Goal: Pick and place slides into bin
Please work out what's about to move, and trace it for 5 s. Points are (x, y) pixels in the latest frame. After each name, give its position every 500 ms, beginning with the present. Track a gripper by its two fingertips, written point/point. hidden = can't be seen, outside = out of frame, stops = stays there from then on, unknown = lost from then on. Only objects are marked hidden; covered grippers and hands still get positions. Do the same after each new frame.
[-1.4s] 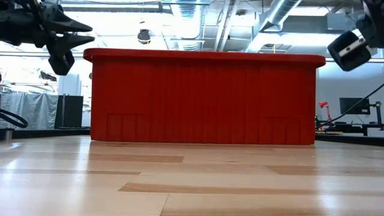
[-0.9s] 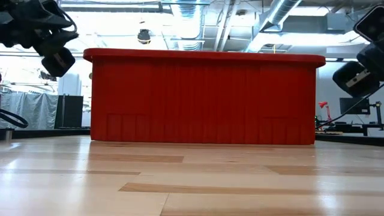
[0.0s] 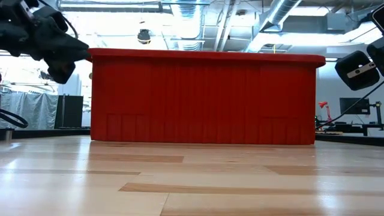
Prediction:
robot's left gripper: (90, 54)/(87, 48) (82, 74)/(79, 70) stops

